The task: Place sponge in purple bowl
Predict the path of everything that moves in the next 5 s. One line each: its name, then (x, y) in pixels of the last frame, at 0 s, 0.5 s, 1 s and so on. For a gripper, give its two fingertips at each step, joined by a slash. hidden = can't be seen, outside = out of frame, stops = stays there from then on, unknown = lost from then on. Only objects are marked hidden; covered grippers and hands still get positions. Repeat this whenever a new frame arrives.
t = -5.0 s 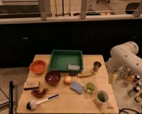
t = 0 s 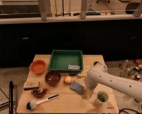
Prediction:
robot's right gripper: (89, 98)/(84, 82) (88, 97)/(84, 82) (87, 97)/(83, 82) (86, 97)/(82, 82) (84, 98)/(81, 82) (81, 97)/(80, 82) (79, 97)/(79, 82) (77, 97)/(78, 82) (77, 95)/(77, 84) (77, 90)/(77, 88) (77, 90)/(77, 89)

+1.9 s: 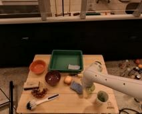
blue sponge: (77, 87) (77, 87) (77, 87) (77, 87) (77, 87) (77, 87) (77, 87) (76, 86) (73, 85) (71, 83) (69, 82)
robot's right gripper: (84, 98)/(81, 82) (82, 97)/(81, 82) (79, 97)/(79, 82) (78, 97)/(78, 82) (77, 96)/(77, 83) (77, 91)/(77, 87) (77, 90)/(77, 89) (77, 90)/(77, 89) (77, 89)/(77, 88) (77, 86)/(77, 85) (74, 83)/(74, 82)

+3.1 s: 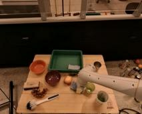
blue sponge: (77, 87) (75, 86) (73, 84) (71, 83) (69, 82) (67, 80) (65, 79) (62, 77) (60, 76) (58, 74) (56, 73)
robot's right gripper: (77, 90)/(77, 89) (77, 89)/(77, 88) (77, 88)/(77, 87) (77, 86)/(77, 85) (73, 83)/(73, 82) (70, 80)/(70, 79) (68, 78)/(67, 77) (64, 77)/(64, 76) (61, 76)/(60, 75) (59, 75)/(58, 75) (58, 75)/(57, 74)

